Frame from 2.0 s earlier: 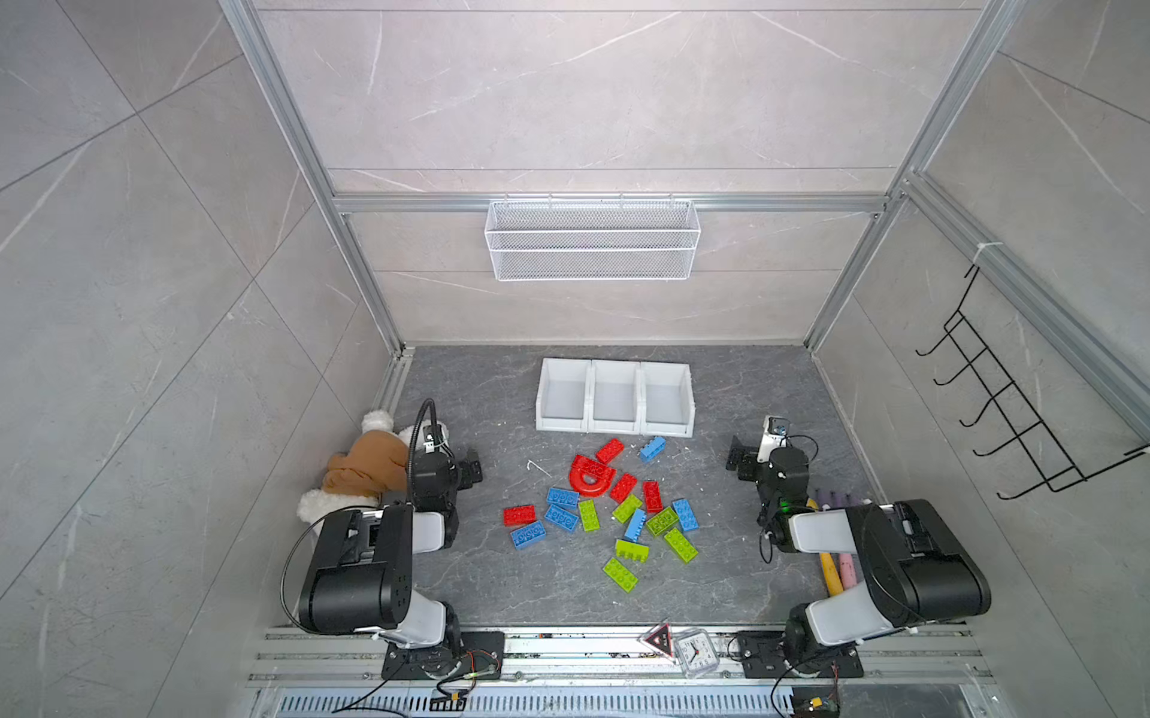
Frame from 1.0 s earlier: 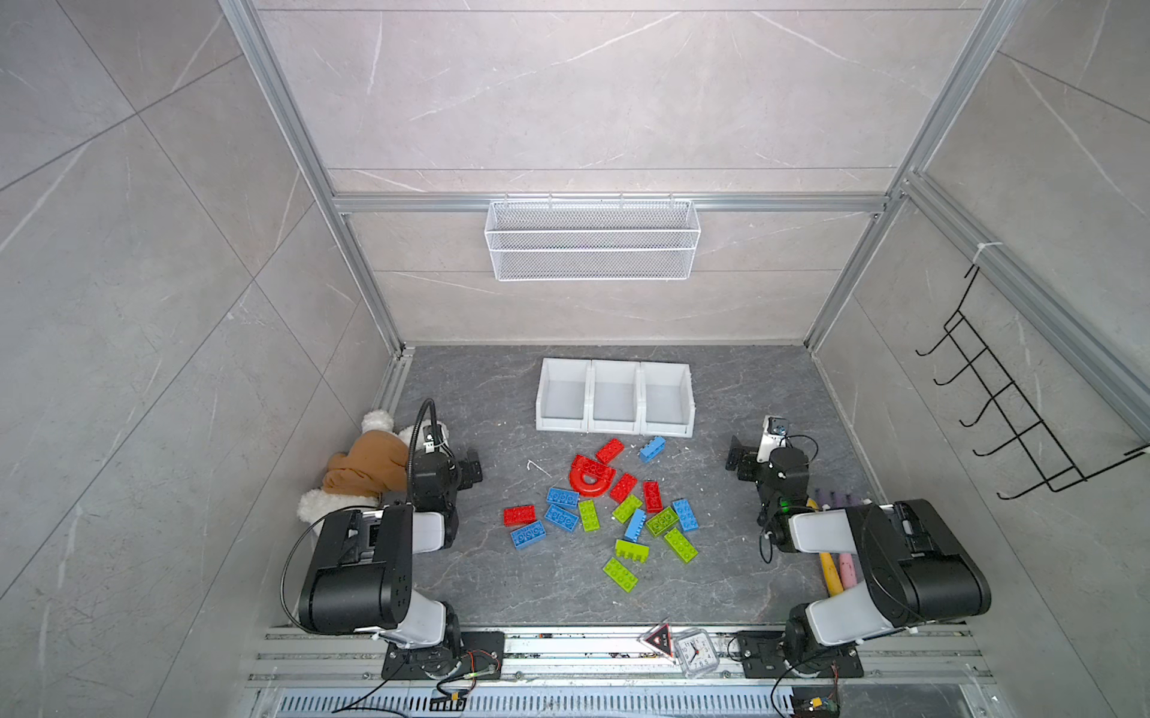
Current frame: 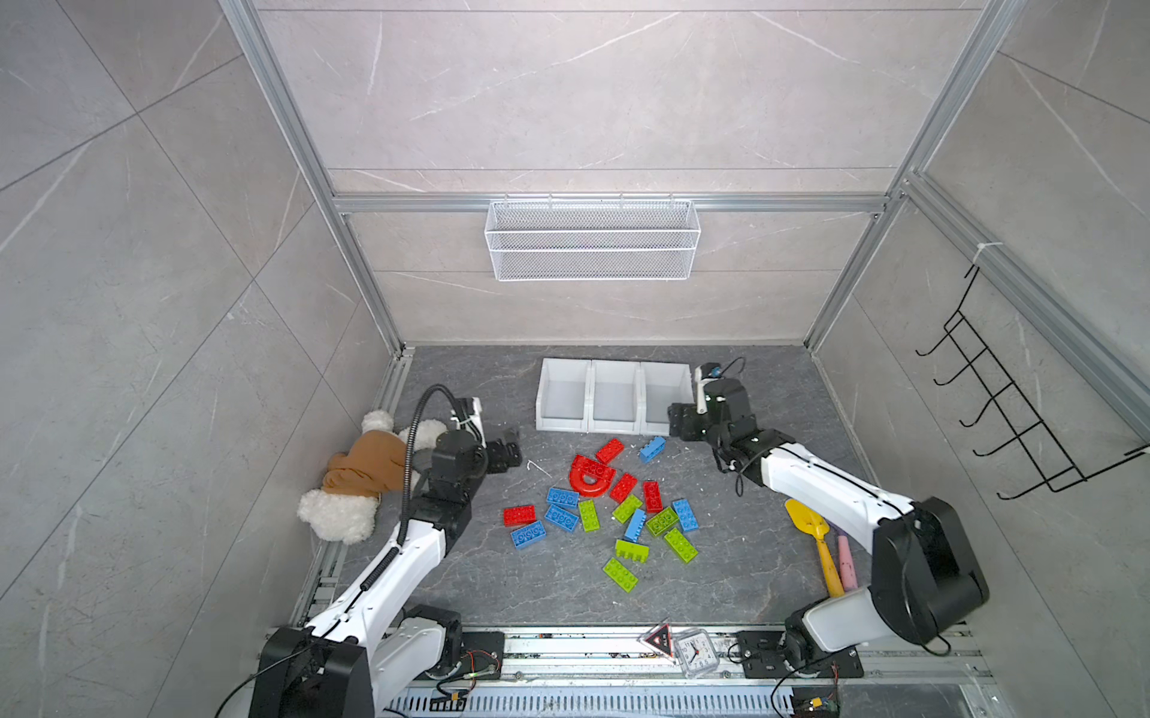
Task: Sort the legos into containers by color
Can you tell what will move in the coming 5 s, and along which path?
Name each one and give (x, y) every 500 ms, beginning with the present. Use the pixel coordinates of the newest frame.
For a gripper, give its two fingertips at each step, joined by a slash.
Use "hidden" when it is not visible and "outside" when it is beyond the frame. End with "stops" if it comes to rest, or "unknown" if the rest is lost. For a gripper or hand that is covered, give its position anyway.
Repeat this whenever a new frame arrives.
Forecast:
blue lego brick: (652, 449) hidden hidden hidden hidden hidden hidden hidden hidden (665, 404) (665, 404)
robot's left gripper: (472, 433)/(517, 429) (487, 453)/(531, 453) stops
robot's right gripper: (670, 411)/(706, 410) (641, 441)/(674, 442) (636, 445)/(667, 448) (647, 446)/(665, 448) (658, 456)/(669, 457) (660, 463)/(670, 463) (656, 432)/(667, 432) (655, 398)/(666, 398) (651, 400)/(671, 400) (674, 408)/(697, 408) (671, 479)/(696, 478)

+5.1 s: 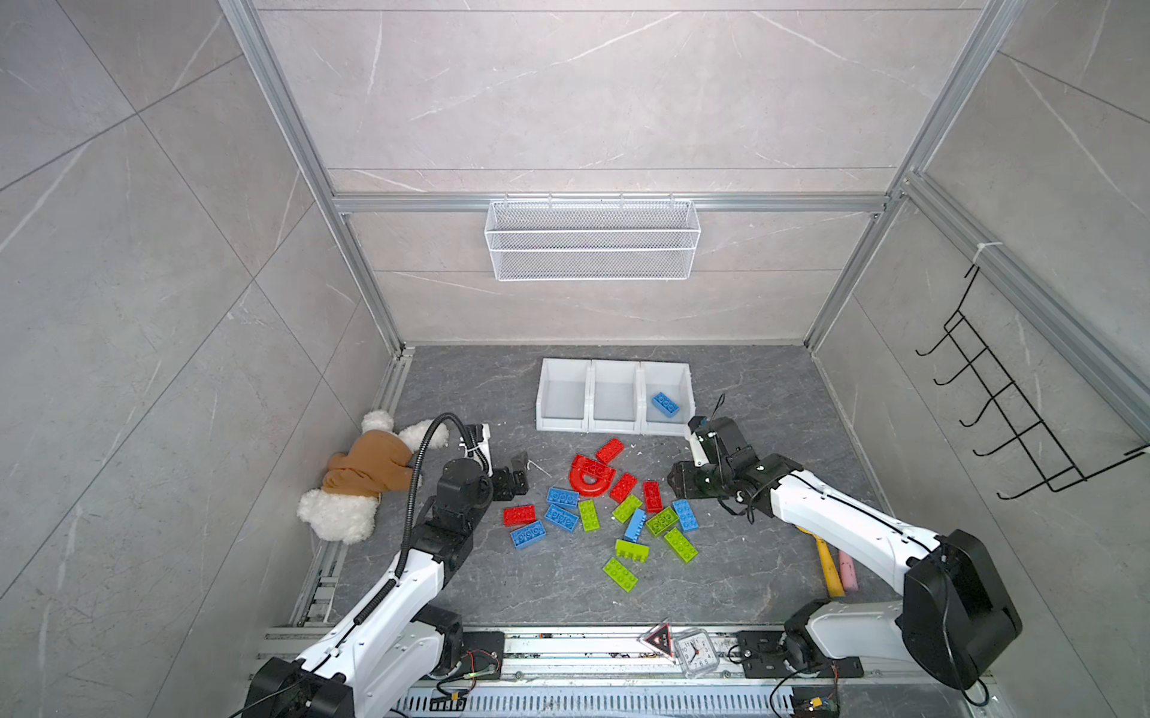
red lego brick: (652, 495) hidden (652, 495) (653, 495) (654, 495) hidden hidden hidden (602, 398) stops
robot's right gripper: (668, 480)/(692, 479) (642, 497)/(665, 493) (643, 493)/(665, 489) (646, 492)/(662, 489) (642, 488)/(656, 486) (605, 430)/(619, 428) (604, 397)/(617, 395) (596, 399)/(617, 396) (644, 433)/(668, 428) (688, 510)/(706, 507) (682, 518)/(698, 516)

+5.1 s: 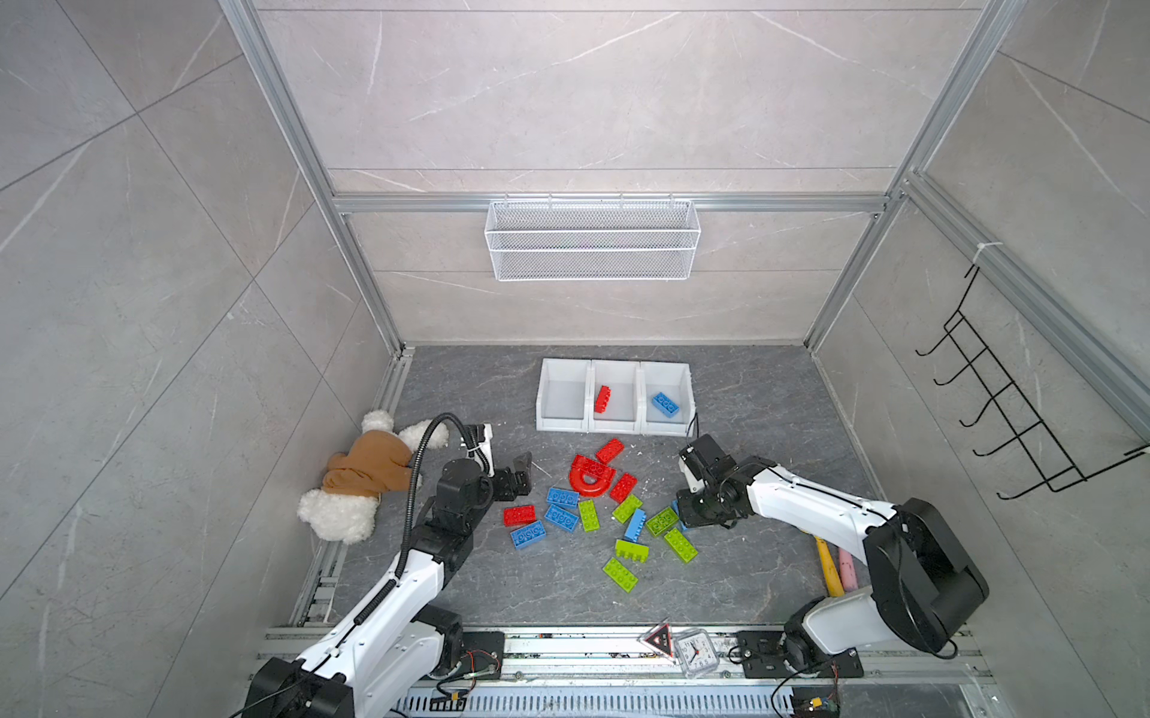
blue lego brick: hidden hidden hidden (689, 482) (674, 437) (666, 412) (658, 409) stops
robot's right gripper: (681, 517)/(697, 515) (689, 493)/(709, 493) (686, 499)/(709, 498) (688, 500)/(703, 499) (672, 448)/(686, 448) (661, 407)/(674, 408) (653, 397)/(669, 398) (658, 407)/(681, 409) (668, 516)/(694, 510) (668, 548)/(694, 541) (667, 552)/(691, 546)

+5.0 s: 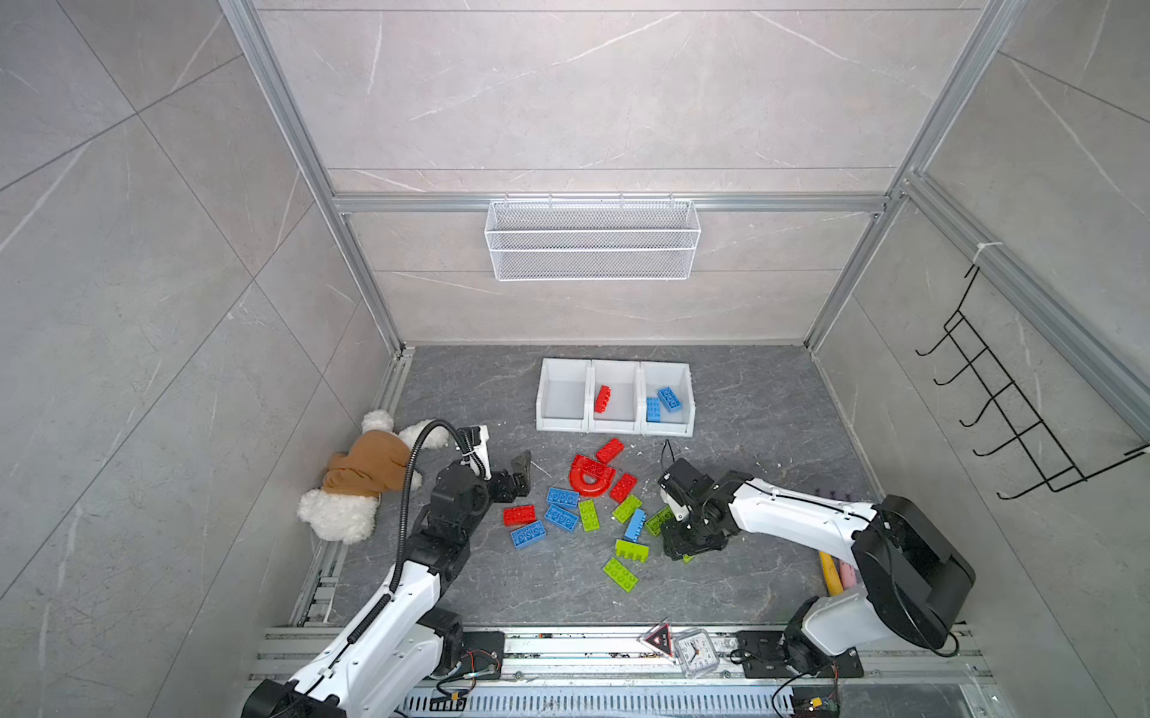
green lego brick: (681, 544) (681, 542) hidden hidden (564, 395) (564, 402) stops
robot's right gripper: (667, 552)/(691, 546) (672, 550)/(687, 546) (649, 502)/(663, 498) (577, 425)/(590, 421) (552, 386)/(565, 383) (550, 398)/(571, 392) (605, 427)/(635, 417) (643, 507)/(675, 485) (649, 527)/(680, 501) (651, 538)/(680, 512) (648, 536)/(674, 515)

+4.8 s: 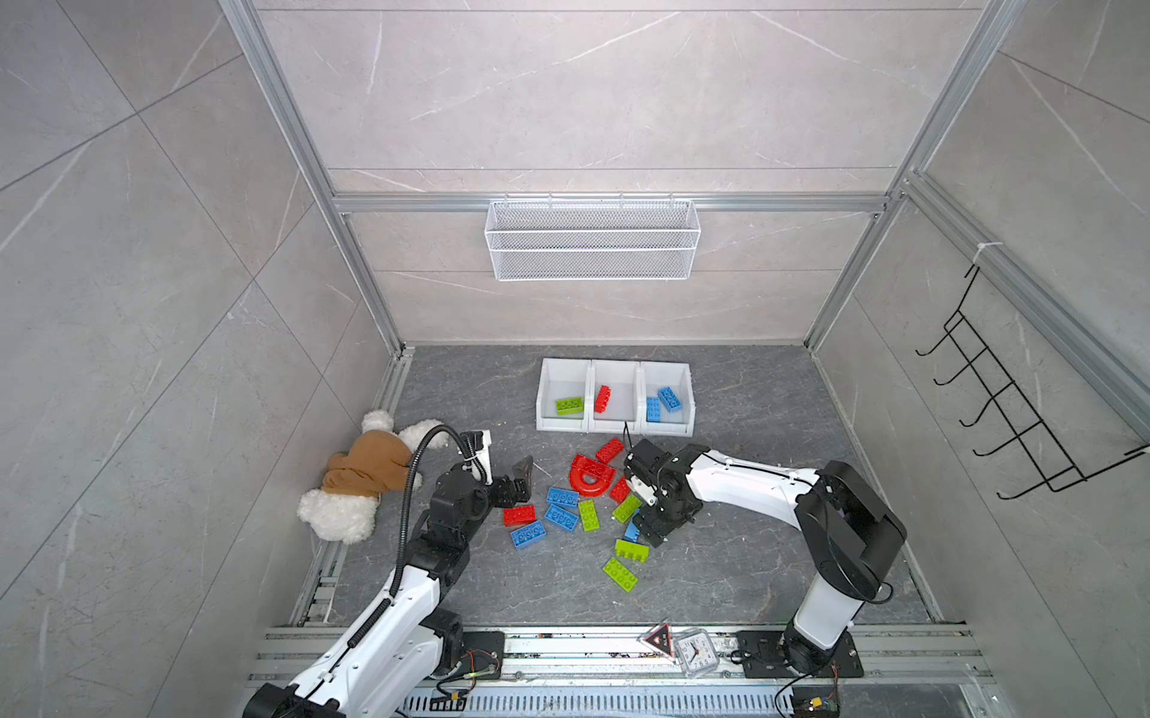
robot's right gripper: (649, 539)/(677, 514) (650, 530)/(673, 513) (637, 483)/(663, 471) (577, 418)/(601, 408) (548, 394)/(571, 385) (546, 402)/(575, 390) (599, 448)/(631, 431) (617, 490)/(644, 466) (617, 503)/(642, 478) (611, 498)/(635, 475) (616, 489)/(635, 472)

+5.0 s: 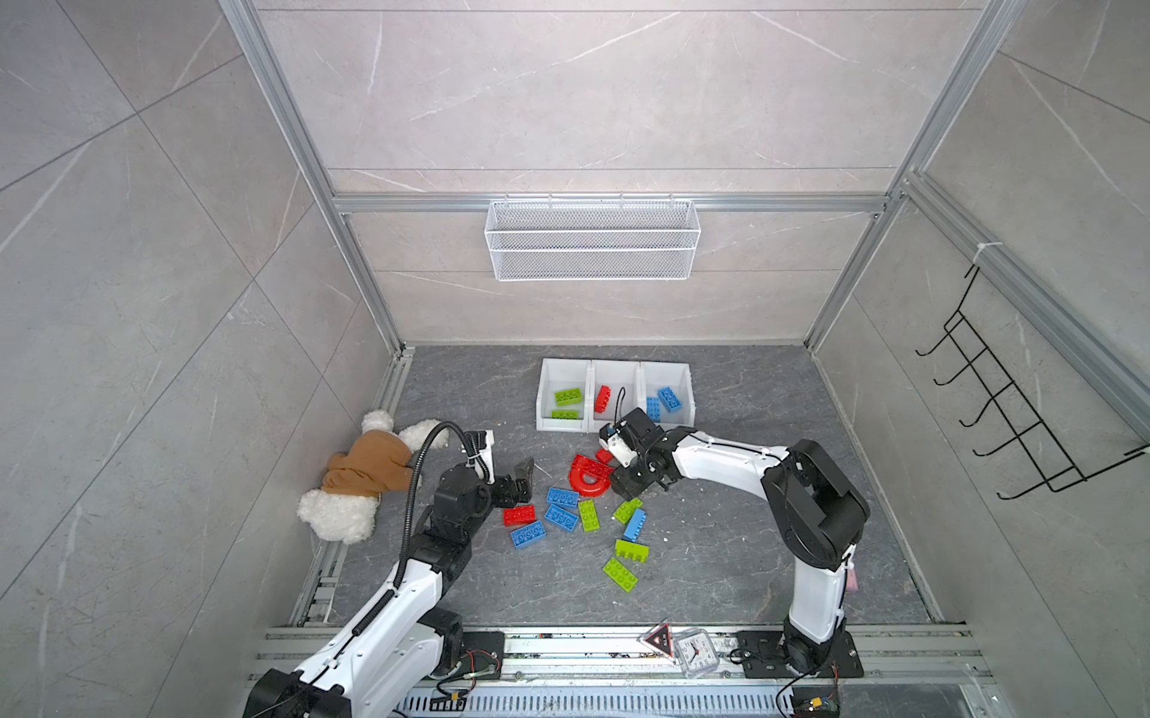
red lego brick: (609, 451) (609, 451) (609, 451) (609, 451) (609, 451) (609, 451) (609, 451) (614, 452) (640, 473) hidden hidden
robot's right gripper: (616, 489)/(635, 472) (624, 442)/(647, 431) (603, 388)/(627, 381) (597, 392)/(627, 384) (612, 413)/(640, 406) (603, 443)/(627, 440) (601, 448)/(625, 444) (605, 452)/(630, 447) (637, 474)/(665, 468) (631, 482)/(663, 466) (629, 487)/(658, 470)

